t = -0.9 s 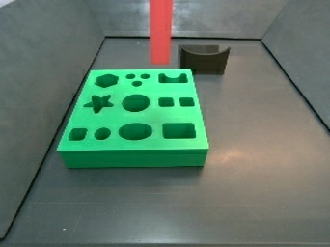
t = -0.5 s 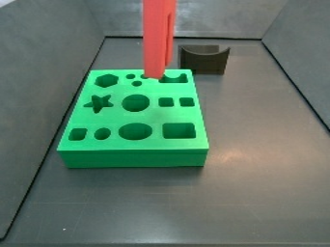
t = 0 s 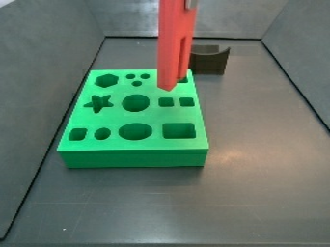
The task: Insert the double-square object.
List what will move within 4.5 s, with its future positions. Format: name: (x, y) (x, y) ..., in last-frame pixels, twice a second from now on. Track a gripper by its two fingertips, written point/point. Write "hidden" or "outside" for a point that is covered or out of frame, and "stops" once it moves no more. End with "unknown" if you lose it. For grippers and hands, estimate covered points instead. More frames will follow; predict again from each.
red double-square peg: (176, 34) (179, 42) (180, 47) (181, 53) (181, 56) (182, 58) (184, 64) (185, 76) (183, 88) (182, 94)
green shape-hole board: (135, 118) (135, 118) (135, 118) (135, 118) (135, 118) (135, 118) (135, 118) (136, 121) (134, 127) (134, 129)
robot gripper: (190, 8)/(174, 5) (188, 29)/(176, 23) (185, 36)/(178, 30) (183, 43)/(180, 36) (182, 47)/(181, 40) (183, 49)/(182, 42) (186, 56)/(184, 48) (186, 70)/(185, 62) (185, 81)/(183, 73) (183, 87)/(182, 79)

